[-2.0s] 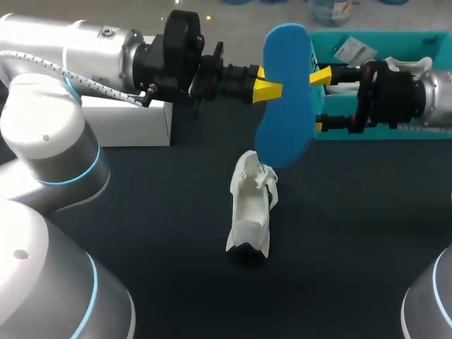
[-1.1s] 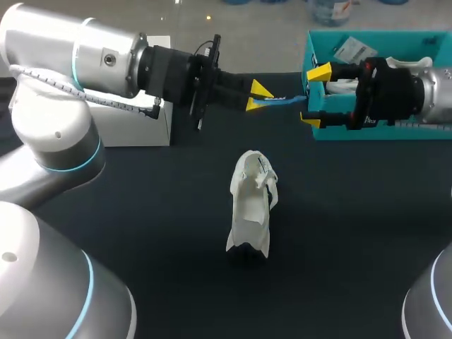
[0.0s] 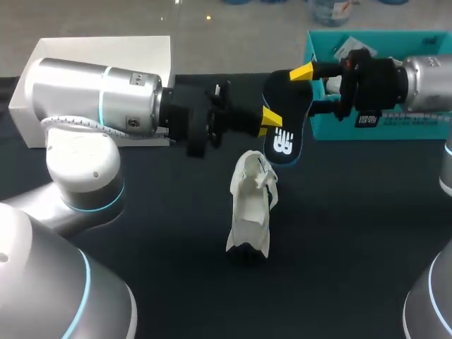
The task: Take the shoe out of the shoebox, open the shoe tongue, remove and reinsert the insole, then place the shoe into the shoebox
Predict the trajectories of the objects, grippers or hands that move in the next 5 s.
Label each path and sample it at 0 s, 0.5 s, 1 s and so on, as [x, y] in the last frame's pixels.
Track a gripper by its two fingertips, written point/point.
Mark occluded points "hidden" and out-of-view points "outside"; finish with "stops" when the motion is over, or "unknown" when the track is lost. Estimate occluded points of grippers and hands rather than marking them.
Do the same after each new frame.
black and blue insole: [286, 115] [285, 110] [285, 119] [281, 124] [277, 124] [273, 125] [271, 124] [268, 123] [273, 119] [277, 115] [281, 109]
robot's left gripper: [281, 123]/[280, 125] [283, 122]/[283, 124] [276, 98]/[263, 122] [267, 65]/[236, 92] [266, 49]/[224, 69] [276, 51]/[227, 62] [290, 51]/[238, 56] [301, 48]/[251, 54] [304, 40]/[255, 53] [285, 45]/[243, 70] [279, 48]/[247, 80]
robot's right gripper: [290, 78]/[288, 104] [289, 93]/[289, 95] [289, 103]/[289, 104] [285, 106]/[285, 108] [279, 105]/[280, 107] [275, 106]/[276, 108] [274, 104]/[274, 106] [271, 103]/[271, 105] [272, 101]/[273, 103] [280, 96]/[281, 98] [286, 88]/[286, 90]

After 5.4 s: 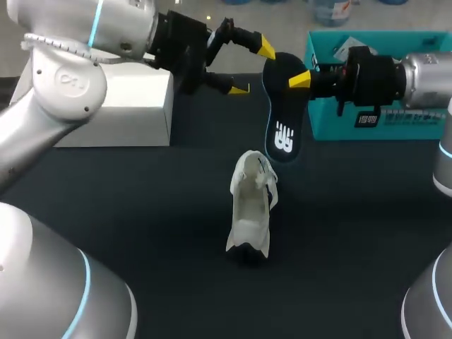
black and blue insole: [285, 105] [280, 104] [276, 103] [275, 105] [269, 105] [266, 109] [261, 115] [259, 118] [261, 120] stops
robot's left gripper: [272, 57]/[250, 87] [269, 74]/[260, 100] [275, 84]/[273, 99] [278, 93]/[278, 96] [274, 95]/[273, 97] [268, 101]/[267, 104] [263, 105]/[262, 108] [261, 107]/[260, 110] [262, 109]/[262, 113] stops
robot's right gripper: [289, 85]/[289, 87] [283, 82]/[283, 84] [279, 83]/[279, 85] [277, 83]/[277, 85] [285, 84]/[286, 106] [318, 96]/[324, 129] [355, 124]/[370, 155] [384, 152]/[400, 183] [395, 153]/[411, 183] [406, 139]/[419, 170] [397, 132]/[412, 164]

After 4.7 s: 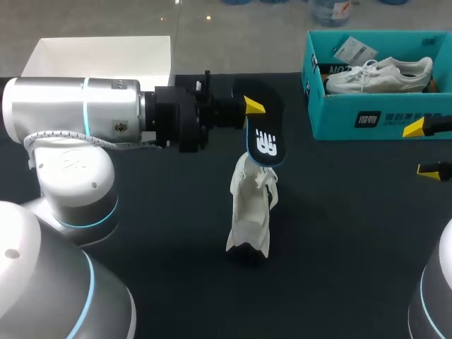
black and blue insole: [262, 121] [263, 122] [264, 122] [265, 121] [265, 125] [257, 149] [239, 183] [240, 191] [240, 201] [244, 204] [245, 201]
robot's left gripper: [263, 111]/[263, 114] [264, 111]/[264, 114] [265, 111]/[265, 114] [268, 110]/[268, 113] [264, 109]/[264, 112] [258, 140]/[257, 143] [241, 176]/[240, 179] [241, 185]/[240, 189] [245, 198]/[244, 201] [245, 201]/[244, 204] [248, 193]/[247, 196]
robot's right gripper: [403, 136]/[417, 168] [394, 128]/[409, 160] [388, 127]/[402, 160] stops

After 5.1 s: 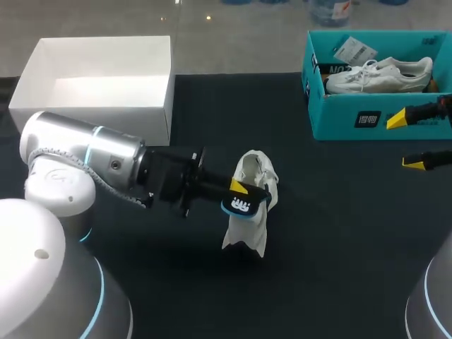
black and blue insole: [244, 200] [234, 206] [246, 198] [259, 205] [271, 211] [273, 212] [271, 210] [268, 211] [261, 213] [255, 216] [254, 216]
robot's left gripper: [247, 194]/[246, 197] [234, 200]/[233, 203] [247, 193]/[246, 196] [262, 210]/[261, 213] [273, 211]/[272, 213] [272, 202]/[272, 205] [265, 208]/[264, 211] [265, 204]/[265, 207] [256, 210]/[255, 213] [258, 213]/[257, 216] [257, 213]/[256, 216]

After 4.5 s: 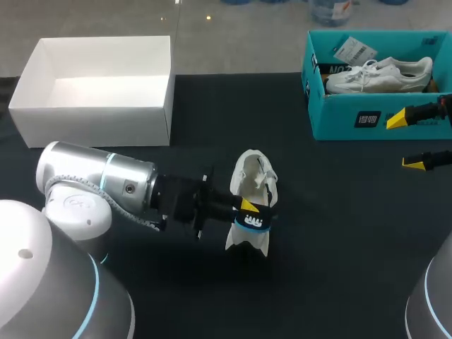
robot's left gripper: [258, 213]/[257, 216] [257, 213]/[256, 216] [253, 216]/[252, 218] [259, 210]/[258, 213] [261, 209]/[261, 212] [262, 193]/[256, 221] [257, 197]/[254, 215] [247, 194]/[243, 211] [242, 204]/[239, 216] [245, 208]/[244, 210] [243, 209]/[242, 211]

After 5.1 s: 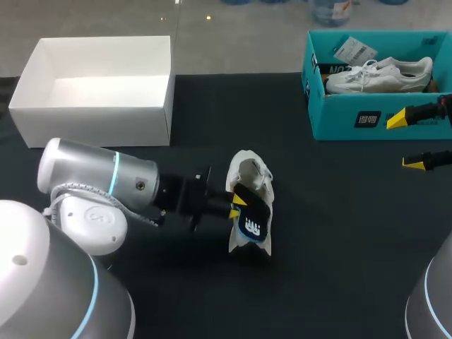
black and blue insole: [251, 211] [251, 211] [252, 203] stops
robot's left gripper: [244, 208]/[243, 211] [246, 204]/[243, 215] [245, 208]/[244, 209] [248, 205]/[247, 207] [251, 197]/[248, 212] [244, 209]/[244, 210] [247, 206]/[247, 208] [250, 199]/[248, 214] [245, 212]/[245, 212] [246, 211]/[246, 212] [248, 209]/[246, 217]

